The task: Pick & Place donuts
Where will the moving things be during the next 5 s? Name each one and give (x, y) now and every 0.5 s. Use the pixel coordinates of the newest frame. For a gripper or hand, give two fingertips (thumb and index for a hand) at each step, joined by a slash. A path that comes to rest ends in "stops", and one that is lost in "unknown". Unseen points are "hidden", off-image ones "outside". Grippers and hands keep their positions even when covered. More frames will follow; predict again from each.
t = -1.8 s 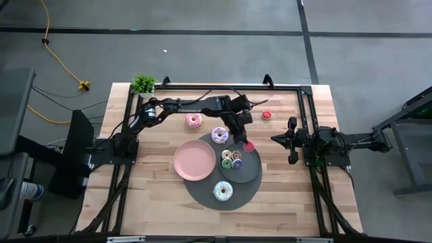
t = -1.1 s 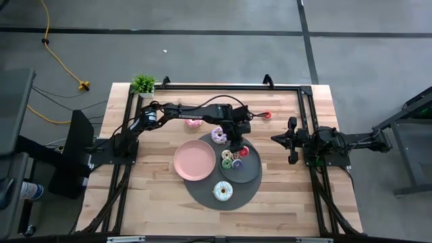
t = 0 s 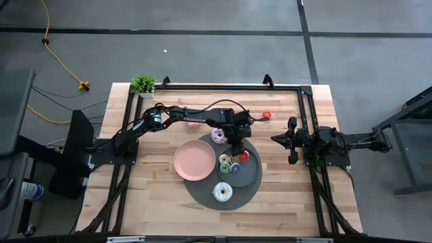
human hand: outside outside outside outside (243, 240)/(248, 234) (241, 240)/(245, 232) (253, 241)/(256, 236) (257, 242)/(261, 238) (261, 242)/(264, 240) outside outside
robot's left gripper: (242, 152)/(242, 153) (243, 147)/(244, 153) (248, 138)/(250, 147) (250, 114)/(258, 118) (254, 109)/(262, 108) (257, 99)/(264, 95) (261, 105)/(269, 103) (261, 110)/(269, 110) (269, 114)/(274, 113) (265, 109)/(266, 109) (224, 107)/(224, 107)

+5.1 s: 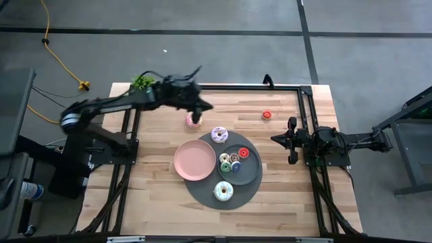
robot's left gripper: (214, 107)/(214, 107) (188, 114)/(188, 114) (182, 123)/(182, 123) (178, 126)/(178, 126) (173, 134)/(173, 134) stops
robot's right gripper: (271, 138)/(271, 138) (271, 138)/(271, 138) (271, 138)/(271, 138) (271, 138)/(271, 138) (271, 138)/(271, 138) (271, 138)/(271, 138) (271, 138)/(271, 138) (271, 138)/(271, 138) (271, 138)/(271, 138) (272, 135)/(272, 135) (265, 126)/(265, 126)

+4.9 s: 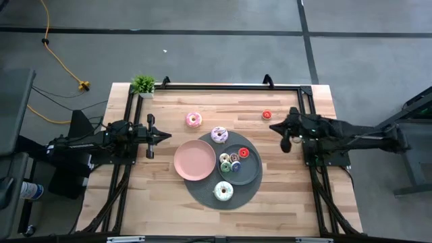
robot's right gripper: (268, 127)/(268, 127) (254, 126)/(254, 125) (257, 126)/(258, 122) (253, 126)/(257, 119) (260, 123)/(264, 115) (264, 120)/(267, 112) (264, 121)/(267, 114) (264, 118)/(266, 114) (265, 118)/(266, 115) (263, 115)/(265, 113) (263, 121)/(264, 118)

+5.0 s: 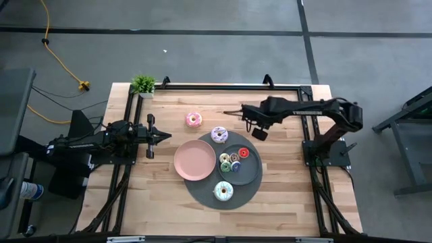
robot's right gripper: (263, 121)/(264, 118) (259, 144)/(259, 141) (253, 159)/(253, 155) (247, 165)/(246, 162) (246, 166)/(245, 162) (245, 169)/(245, 161) (245, 172)/(244, 161) (244, 195)/(244, 184) (235, 197)/(241, 192) (237, 201)/(242, 196) (231, 203)/(236, 201)

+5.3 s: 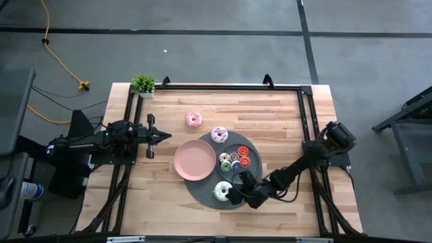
white donut with blue stripes: (223, 191) (223, 191) (223, 191) (223, 191) (222, 192) (215, 198) (205, 197) (203, 173) (196, 165) stops
robot's right gripper: (226, 198)/(232, 196) (227, 195)/(235, 194) (223, 194)/(231, 193) (224, 194)/(231, 193) (225, 195)/(228, 194) (219, 201)/(221, 200) (208, 199)/(210, 197) (207, 173)/(210, 171) (199, 166)/(202, 164) stops

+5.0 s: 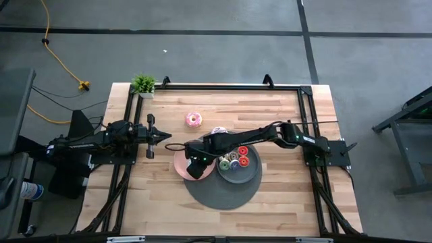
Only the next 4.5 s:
robot's right gripper: (199, 167)/(201, 164) (200, 168)/(202, 165) (200, 169)/(202, 166) (199, 171)/(204, 165) (198, 172)/(204, 165) (196, 169)/(202, 162) (193, 166)/(196, 155) (195, 140)/(200, 130) (208, 109)/(213, 99) (212, 102)/(217, 95)

